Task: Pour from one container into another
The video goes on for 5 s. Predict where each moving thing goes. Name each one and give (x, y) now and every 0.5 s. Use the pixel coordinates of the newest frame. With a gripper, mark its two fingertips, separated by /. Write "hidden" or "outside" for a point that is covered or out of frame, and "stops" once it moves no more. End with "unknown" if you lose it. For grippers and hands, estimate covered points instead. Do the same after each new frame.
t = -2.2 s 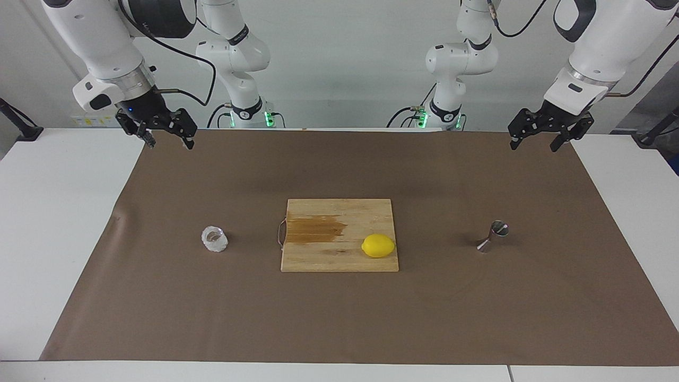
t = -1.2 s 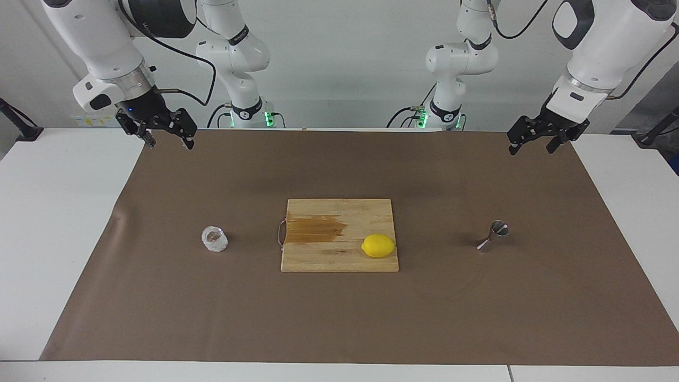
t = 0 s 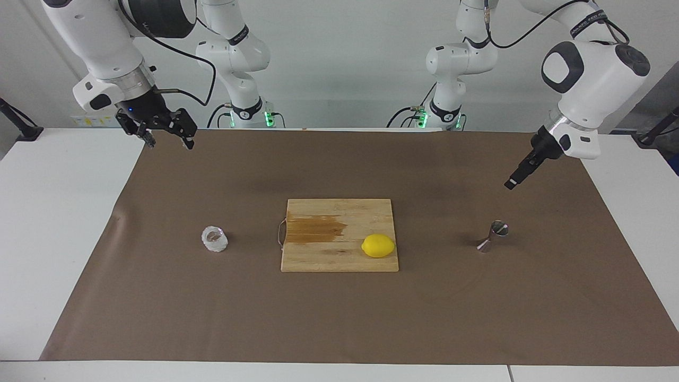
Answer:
robot's left gripper: (513, 194)/(521, 178) (520, 209)/(515, 188) (518, 208)/(512, 187) (517, 221)/(501, 198) (524, 241)/(503, 217) (523, 246)/(501, 222) (520, 246)/(497, 222) (515, 245)/(494, 221) (511, 245)/(490, 221) stops

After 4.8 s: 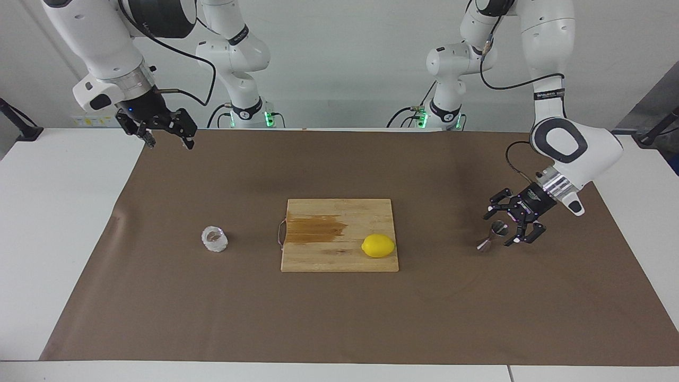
metal jigger: (492, 236) (492, 236) (497, 233) (499, 231) (485, 226) (470, 221) (436, 215) (385, 211) (353, 210) (331, 215) (319, 215)
robot's left gripper: (507, 245)/(488, 221) (505, 244)/(488, 223) (497, 240)/(490, 231) (494, 237)/(492, 234) (493, 237)/(491, 234) (461, 227)/(459, 224) (413, 220)/(411, 217) (365, 216)/(363, 213) (339, 213)/(337, 211) (320, 222)/(318, 220) (307, 219)/(306, 217)

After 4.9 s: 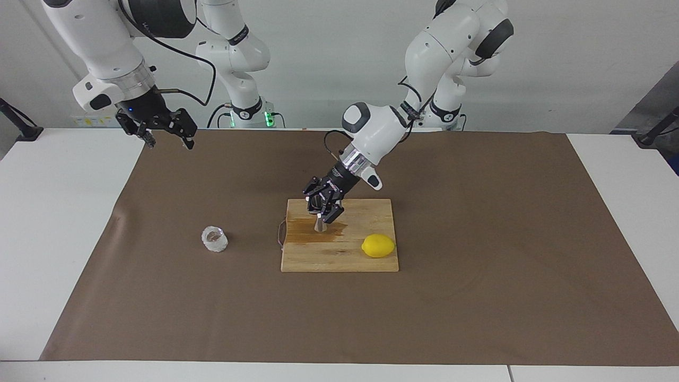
robot's left gripper: (309, 220)/(307, 217) (304, 219)/(302, 217) (304, 220)/(301, 216) (306, 222)/(302, 216) (309, 224)/(303, 215) (315, 229)/(308, 219) (320, 231)/(308, 214) (323, 229)/(307, 208) (328, 218)/(314, 195) (376, 217)/(363, 190) (445, 222)/(431, 193)
robot's right gripper: (154, 145)/(190, 146) (154, 145)/(190, 146) (154, 145)/(190, 146) (154, 145)/(190, 146) (154, 145)/(190, 146) (154, 145)/(190, 146) (154, 145)/(190, 146) (154, 145)/(190, 146) (154, 144)/(190, 145) (138, 153)/(177, 140) (143, 184)/(170, 158)

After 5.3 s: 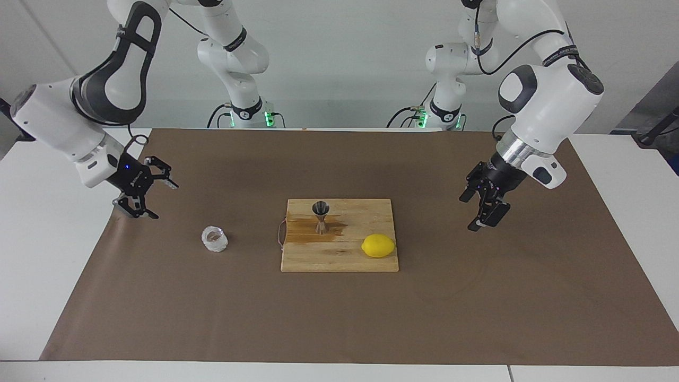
small clear glass: (214, 239) (214, 239) (214, 239) (214, 239) (214, 239) (214, 239) (222, 238) (248, 226) (279, 209) (298, 205) (299, 209)
robot's left gripper: (476, 228)/(468, 203) (506, 227)/(516, 209) (535, 208)/(563, 199) (537, 174)/(574, 172) (527, 158)/(564, 156) (522, 154)/(559, 154) stops
robot's right gripper: (161, 222)/(178, 194) (195, 247)/(207, 219) (198, 249)/(209, 221) (206, 250)/(215, 222) (212, 253)/(222, 226) (220, 252)/(225, 236) (224, 251)/(228, 237) (251, 240)/(255, 226) (282, 224)/(285, 209) (297, 221)/(299, 207) (303, 221)/(303, 208)

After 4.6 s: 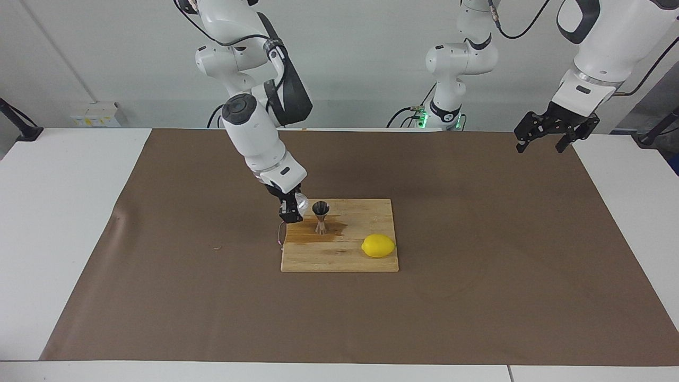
small clear glass: (300, 206) (299, 210) (303, 210) (303, 212) (302, 213) (302, 213) (300, 213) (303, 209) (297, 208) (260, 215) (237, 222)
robot's right gripper: (300, 221)/(301, 207) (303, 222)/(302, 209) (308, 224)/(306, 212) (307, 226)/(305, 214) (307, 226)/(305, 214) (306, 226)/(305, 214) (304, 226)/(303, 215) (308, 222)/(308, 210) (296, 226)/(298, 213) (262, 231)/(266, 217) (235, 236)/(241, 222)

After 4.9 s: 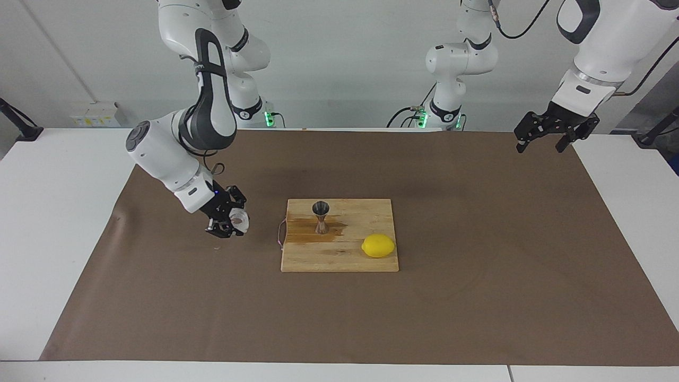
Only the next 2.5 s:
small clear glass: (239, 221) (228, 230) (218, 238) stops
robot's right gripper: (238, 235)/(244, 222) (223, 250)/(230, 237) (220, 253)/(229, 234) (218, 246)/(233, 220) (211, 230)/(235, 208) (196, 209)/(226, 202)

